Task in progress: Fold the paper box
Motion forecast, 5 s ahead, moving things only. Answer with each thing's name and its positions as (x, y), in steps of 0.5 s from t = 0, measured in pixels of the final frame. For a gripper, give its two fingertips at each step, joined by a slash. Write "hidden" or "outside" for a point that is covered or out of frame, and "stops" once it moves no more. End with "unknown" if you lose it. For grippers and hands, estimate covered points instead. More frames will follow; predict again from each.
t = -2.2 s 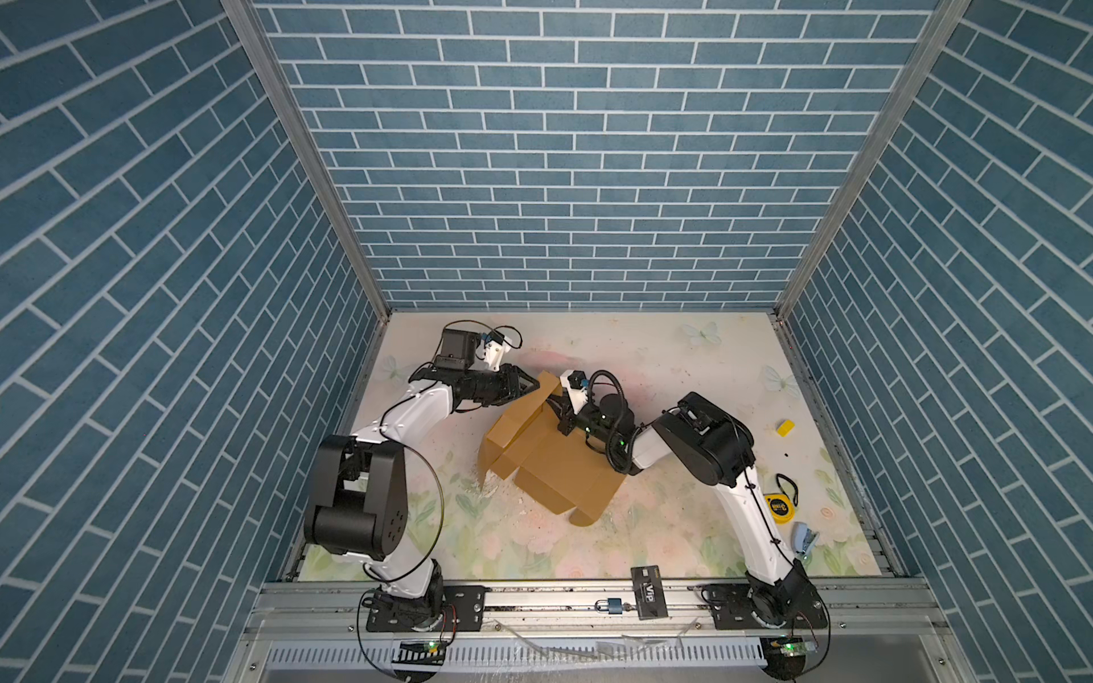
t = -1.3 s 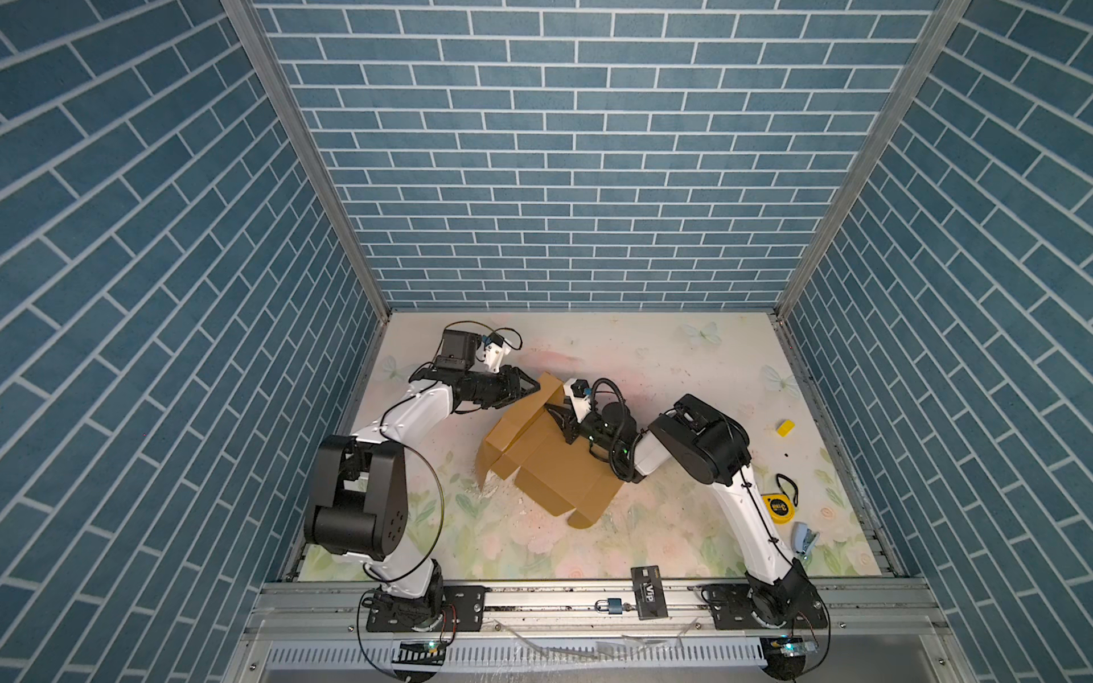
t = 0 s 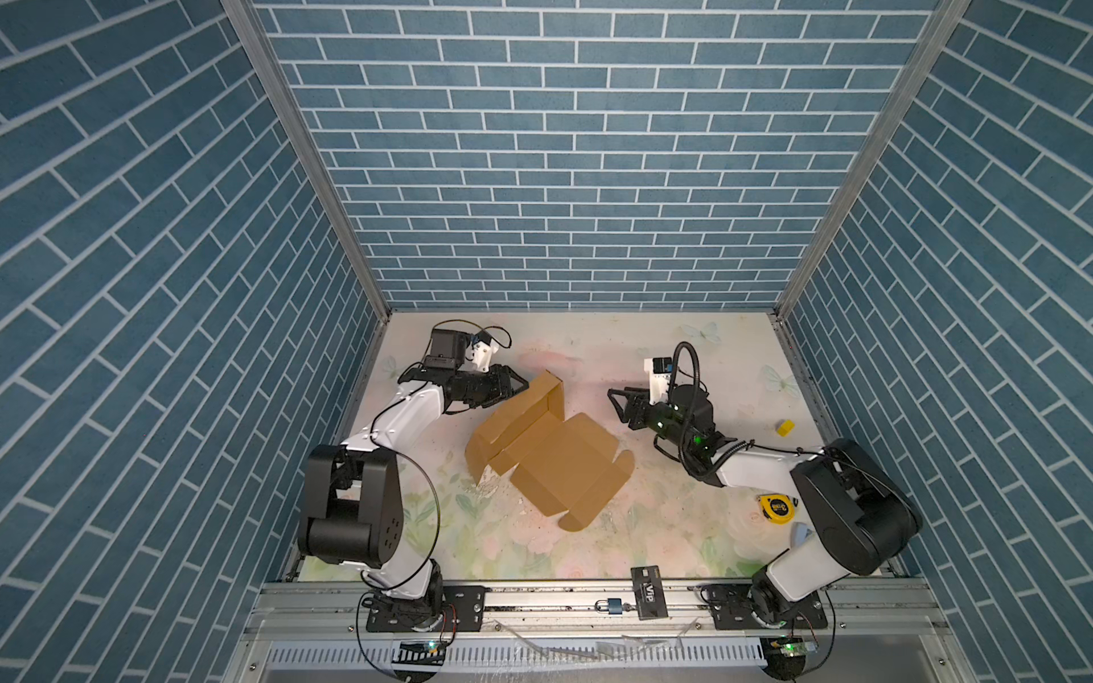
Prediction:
robot's left gripper: (514, 391)/(527, 385) (510, 390)/(524, 384) (506, 389)/(519, 382) (503, 388)/(516, 382) (503, 388)/(516, 382) (502, 389)/(516, 382) (488, 352)/(507, 351) (528, 329)/(543, 346) (522, 350)/(540, 362) (498, 360)/(518, 366) (505, 376)/(505, 376)
robot's right gripper: (609, 392)/(624, 390) (625, 416)/(639, 420) (619, 433)/(632, 438) (620, 444)/(632, 449) (623, 452)/(630, 455) (624, 452)/(625, 452) (637, 441)/(638, 441) (644, 420)/(646, 421) (636, 376)/(647, 382) (654, 378)/(666, 384) (625, 434)/(634, 437)

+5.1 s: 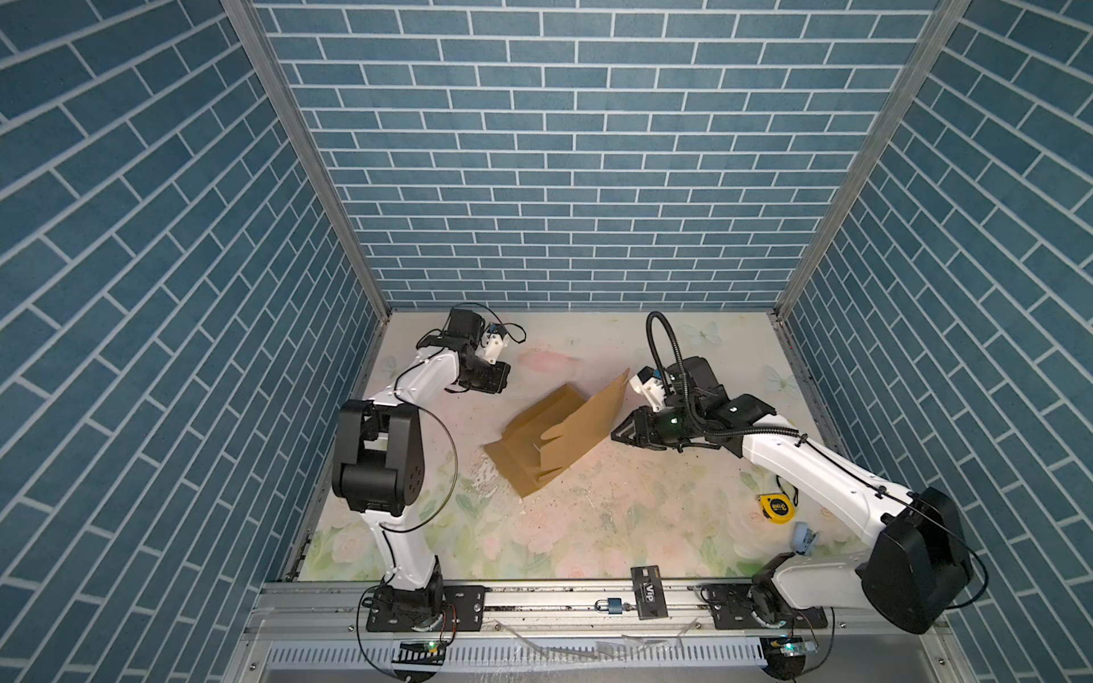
brown cardboard box: (557, 434) (554, 431) (561, 429) (579, 426) (587, 421) stops
robot's left gripper: (505, 385)/(505, 385) (513, 417)/(513, 417) (519, 431)/(519, 431) (540, 445)/(543, 445) (525, 395)/(541, 401) (531, 364)/(550, 386) (546, 371)/(561, 392) (552, 370)/(563, 388) (556, 382)/(564, 394) (565, 394)/(565, 395) (544, 402)/(545, 403)
robot's right gripper: (613, 435)/(623, 437) (600, 422)/(609, 424) (602, 376)/(610, 379) (589, 354)/(596, 358) (625, 354)/(633, 360) (676, 361)/(690, 368) (701, 372)/(729, 380) (705, 386)/(733, 393) (704, 394)/(732, 401) (702, 398)/(730, 406) (698, 390)/(723, 398)

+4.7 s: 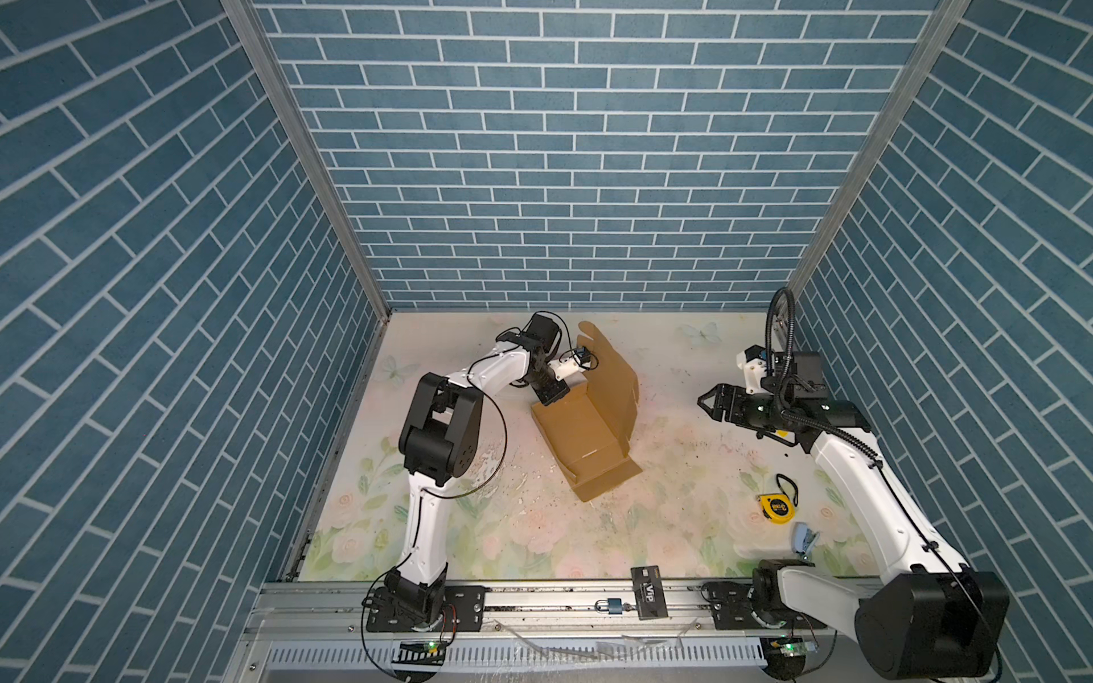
brown cardboard box: (591, 418) (581, 410) (576, 394) stops
robot's left gripper: (560, 395)/(561, 396) (534, 413)/(535, 413) stops
robot's right gripper: (701, 401)/(728, 409) (689, 385)/(711, 394) (639, 383)/(655, 389) (634, 383)/(637, 384) (625, 379)/(626, 379) (615, 387)/(616, 387) (607, 389)/(607, 390) (603, 391)/(603, 392) (600, 392)/(600, 393) stops

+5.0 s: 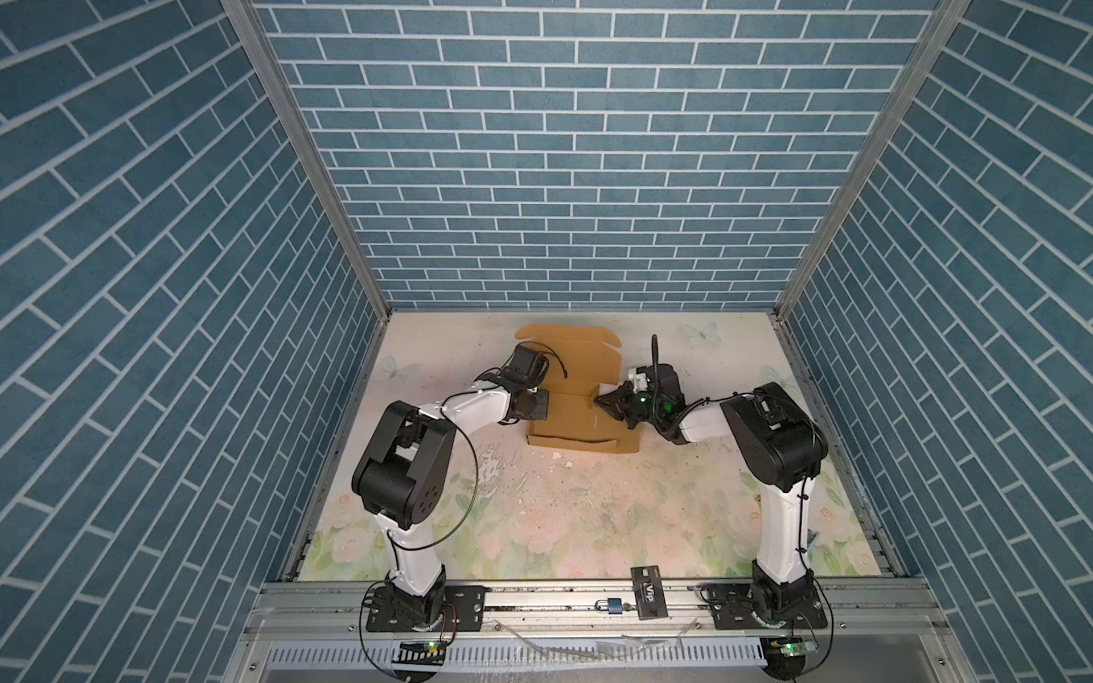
brown cardboard box: (577, 389) (577, 389) (575, 389) (572, 388) (568, 386) (561, 382) stops
robot's left gripper: (533, 407)/(534, 407) (534, 408)/(535, 408) (534, 408)/(536, 408) (533, 408)/(534, 408) (517, 401)/(518, 402) (505, 397)/(506, 397) (509, 399)/(510, 399) (516, 402)/(518, 402) stops
robot's right gripper: (596, 399)/(597, 399) (594, 394)/(595, 395) (596, 397)/(596, 398) (610, 410)/(610, 411) (612, 418)/(612, 418) (590, 431)/(590, 431) (586, 424)/(586, 424) (581, 416)/(581, 417) stops

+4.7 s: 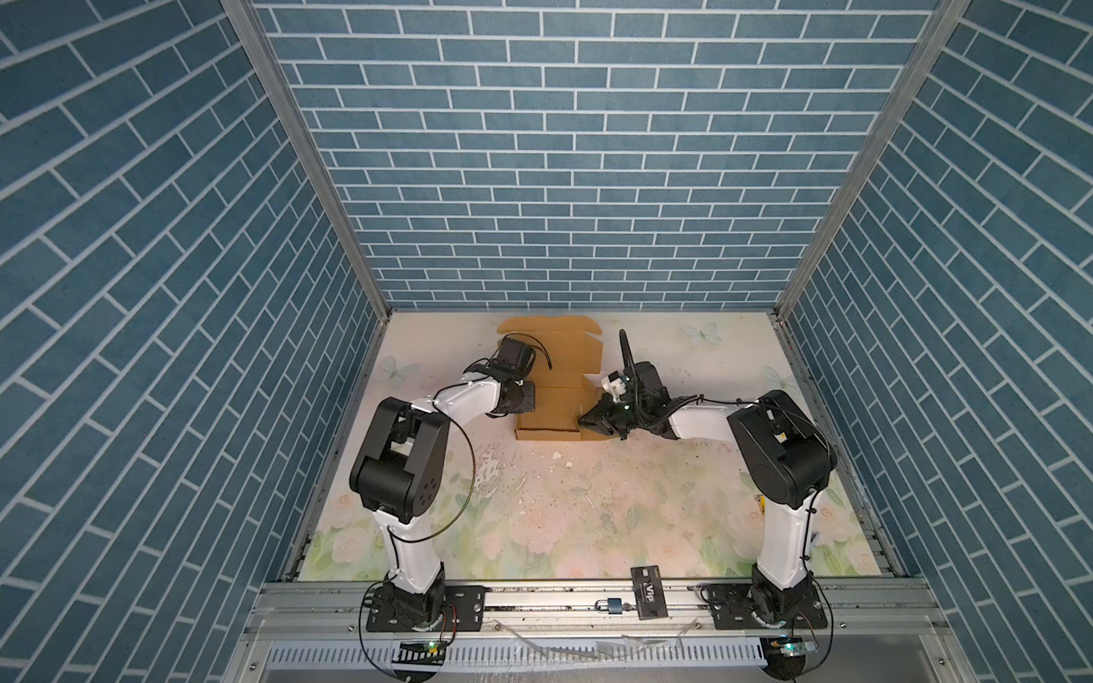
brown cardboard box: (557, 377) (560, 375) (563, 373) (564, 372) (565, 372) (565, 372) (569, 376) (574, 380) (582, 383) stops
robot's left gripper: (518, 402)/(519, 402) (517, 402)/(518, 402) (522, 401)/(523, 401) (531, 388)/(532, 388) (533, 396)/(534, 396) (534, 399)/(535, 399) (538, 401)/(539, 401) (538, 403)/(540, 403) (545, 407)/(554, 408) (545, 412)/(556, 413) (550, 413)/(562, 414)
robot's right gripper: (578, 422)/(578, 423) (589, 417)/(589, 417) (646, 392)/(649, 396) (641, 396)/(647, 404) (629, 393)/(633, 401) (621, 399)/(625, 408) (608, 406)/(612, 414) (604, 412)/(610, 419) (601, 415)/(607, 421) (598, 415)/(607, 420) (606, 420)/(613, 421)

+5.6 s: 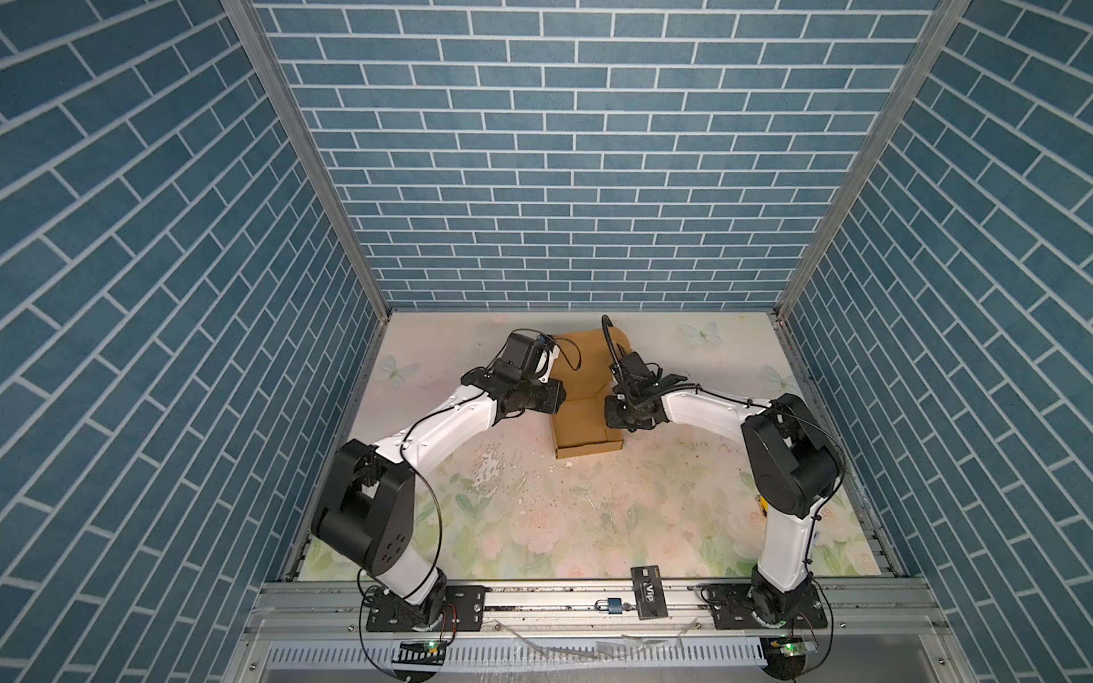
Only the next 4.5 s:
robot's left gripper: (550, 393)/(564, 396) (515, 374)/(531, 376) (471, 361)/(488, 360) (471, 362)/(489, 361) (471, 363)/(488, 362) (464, 363)/(488, 361) (465, 366)/(493, 364) (465, 367)/(495, 366) stops
robot's right gripper: (609, 419)/(616, 419) (612, 419)/(617, 419) (615, 419)/(616, 419) (614, 419)/(620, 418) (615, 415)/(616, 415) (609, 410)/(621, 408) (601, 404)/(615, 402) (607, 401)/(609, 401) (618, 396)/(621, 396) (620, 401)/(643, 400)

